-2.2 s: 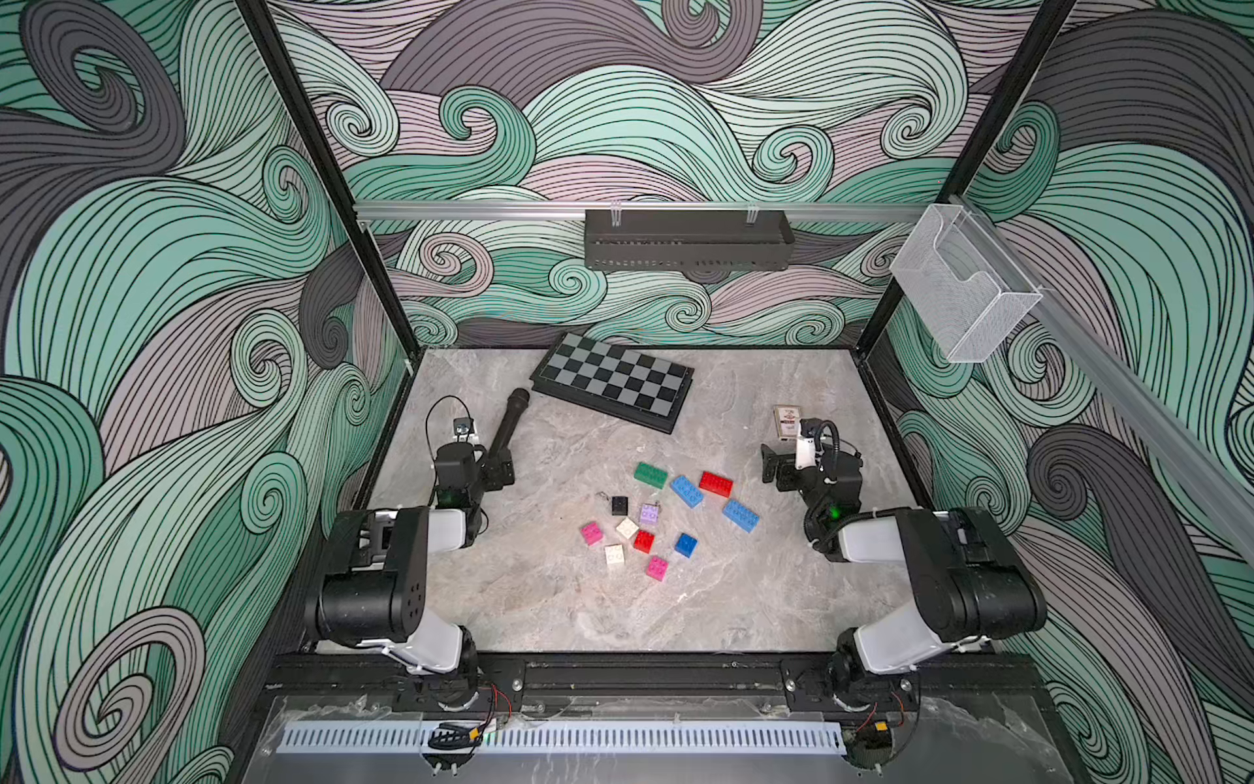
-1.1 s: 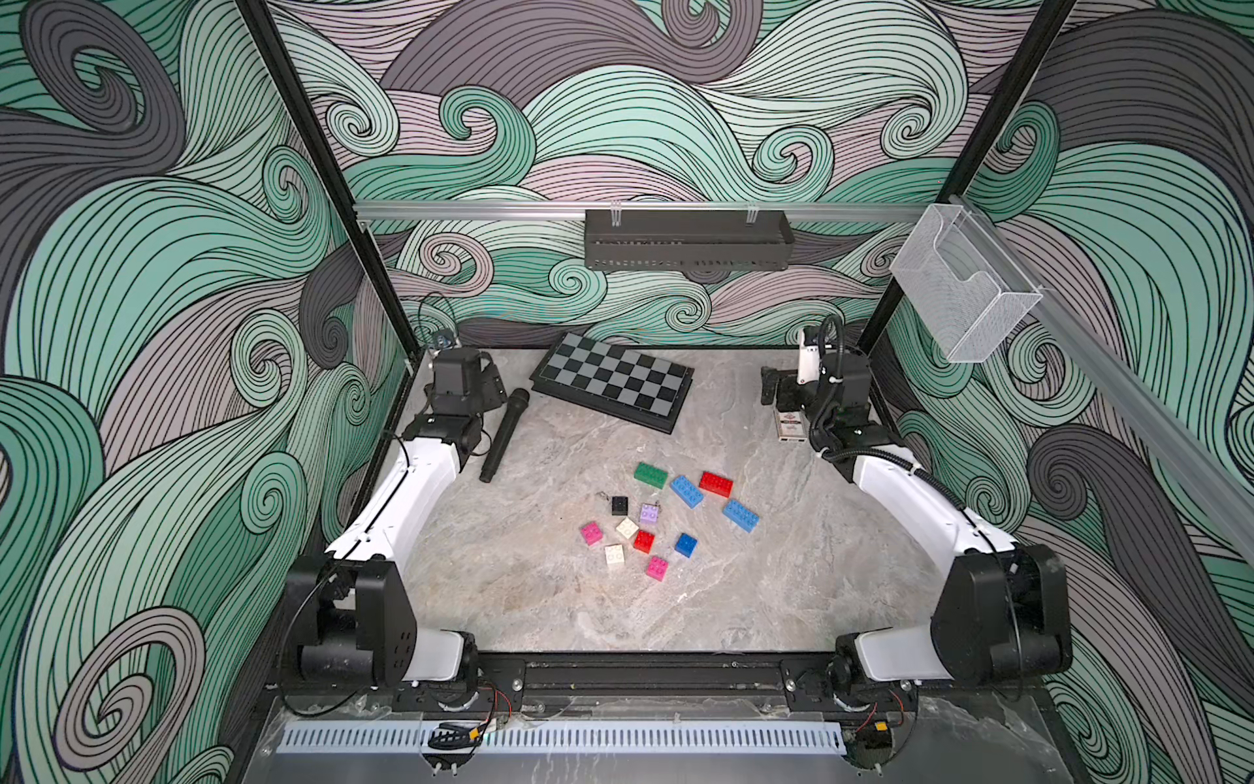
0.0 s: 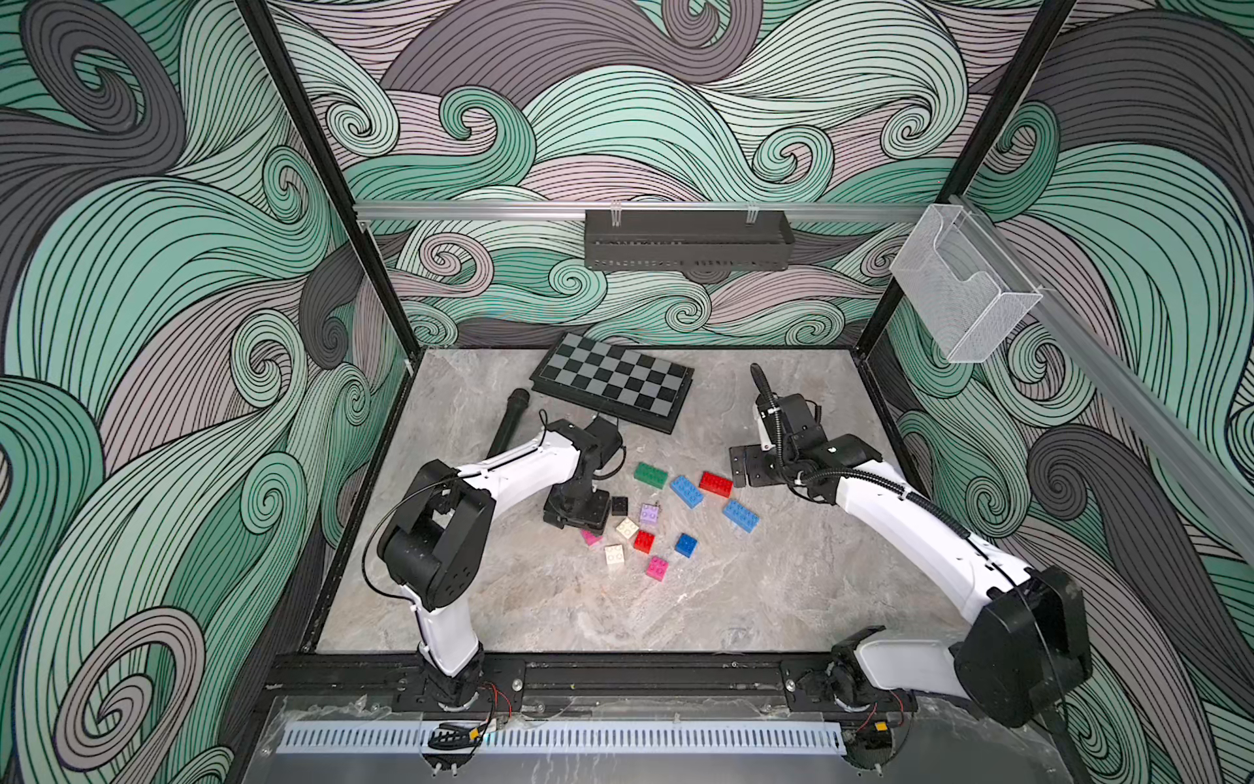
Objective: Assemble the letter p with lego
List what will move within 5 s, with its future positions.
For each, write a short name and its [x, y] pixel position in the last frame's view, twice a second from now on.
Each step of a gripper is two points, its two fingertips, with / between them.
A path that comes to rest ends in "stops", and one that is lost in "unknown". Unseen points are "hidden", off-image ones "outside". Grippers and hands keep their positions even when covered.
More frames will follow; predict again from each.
robot's left gripper: [565, 526]/[598, 534] [571, 523]/[599, 534] [583, 523]/[603, 532] [582, 530]/[603, 540] [581, 533]/[599, 541] [579, 526]/[599, 536] [579, 531]/[598, 541] [578, 537]/[596, 547] [579, 536]/[594, 543] [603, 497]/[619, 500] [611, 500]/[627, 501]

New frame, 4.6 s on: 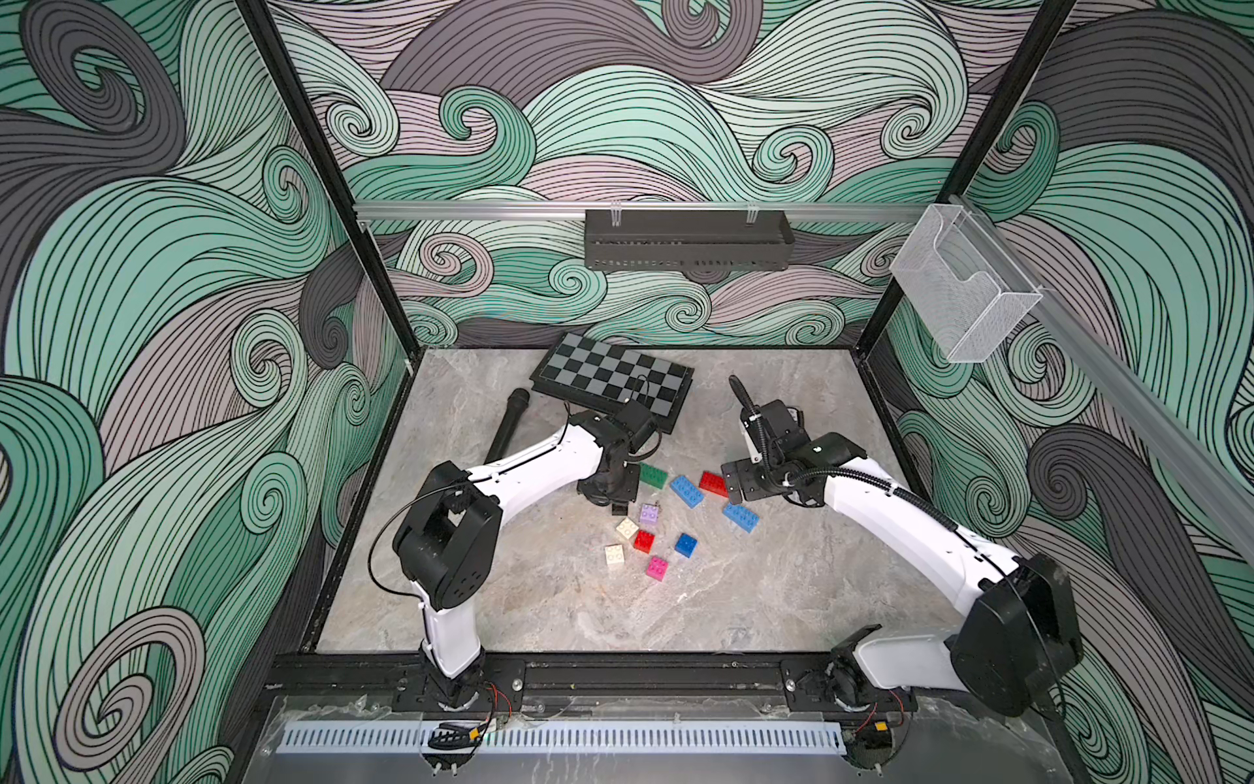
robot's left gripper: [605, 495]/[621, 498] [612, 500]/[627, 501] [611, 503]/[627, 504] [612, 503]/[628, 504] [614, 499]/[630, 499] [613, 499]/[629, 499] [613, 502]/[629, 502] [613, 503]/[629, 502] [613, 496]/[629, 497] [634, 500]/[650, 503] [639, 514]/[654, 518]
robot's right gripper: [729, 483]/[779, 472] [729, 486]/[778, 475] [727, 487]/[776, 476] [726, 488]/[775, 477] [723, 490]/[771, 479] [722, 491]/[769, 480] [721, 492]/[769, 480] [720, 492]/[768, 481] [720, 492]/[767, 481] [743, 475]/[793, 470] [756, 474]/[808, 475]

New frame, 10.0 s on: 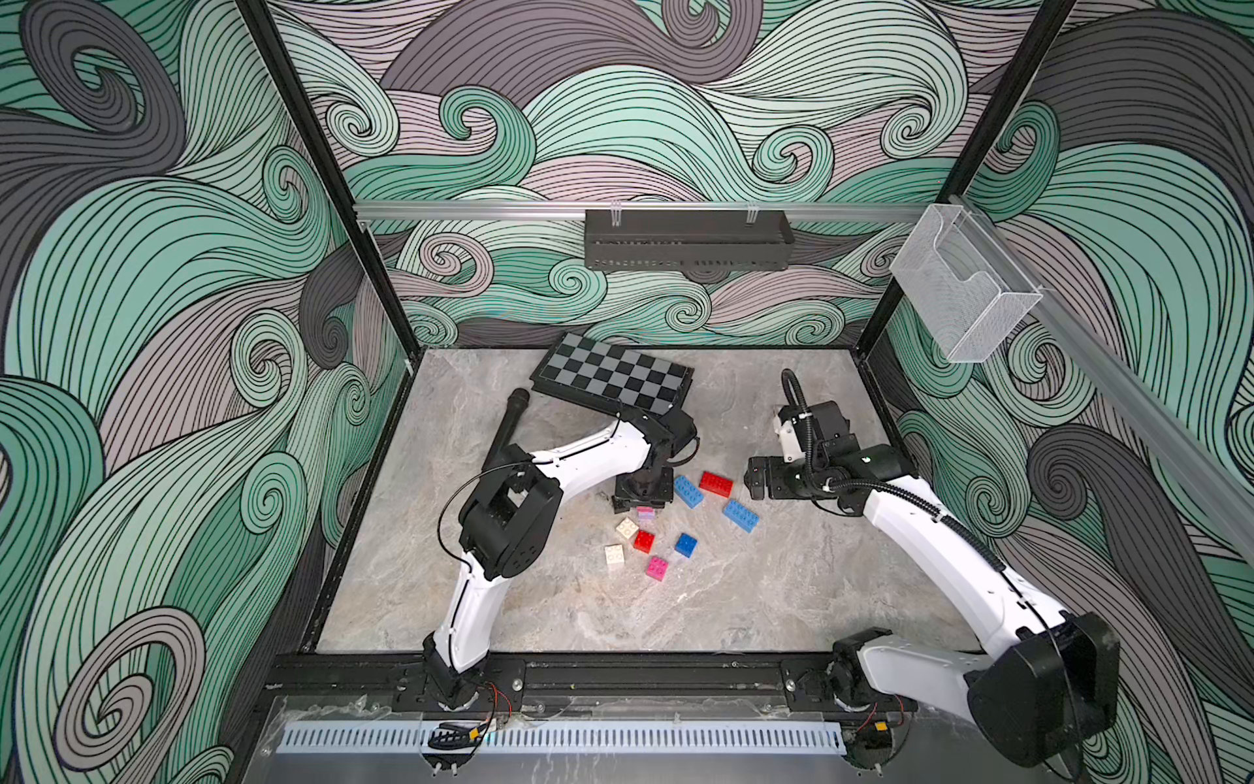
robot's left gripper: [636, 504]/[652, 504] [639, 505]/[655, 505] [638, 505]/[654, 506] [638, 505]/[654, 507] [638, 505]/[654, 507] [639, 504]/[654, 506] [637, 504]/[653, 506] [632, 503]/[648, 506] [630, 502]/[646, 506] [617, 502]/[641, 510] [600, 466]/[630, 468]
robot's right gripper: [746, 480]/[796, 480] [746, 480]/[795, 480] [746, 480]/[795, 480] [745, 481]/[794, 480] [745, 481]/[794, 481] [745, 481]/[794, 481] [745, 481]/[794, 481] [745, 481]/[794, 481] [746, 481]/[795, 481] [747, 480]/[797, 479] [707, 484]/[751, 468]

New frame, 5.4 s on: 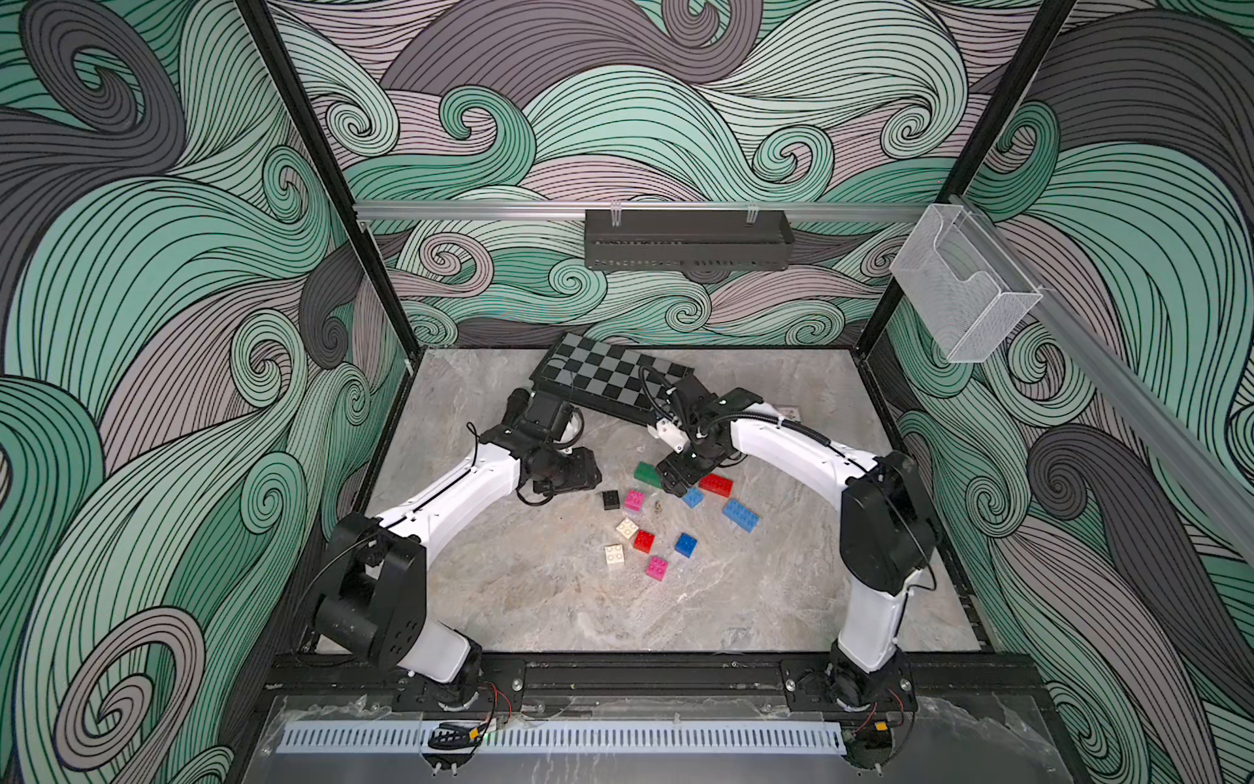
robot's right gripper: [666, 489]/[696, 465] [643, 485]/[665, 460] [641, 482]/[656, 464] [644, 478]/[653, 468] [647, 475]/[655, 464] [641, 497]/[646, 484] stops

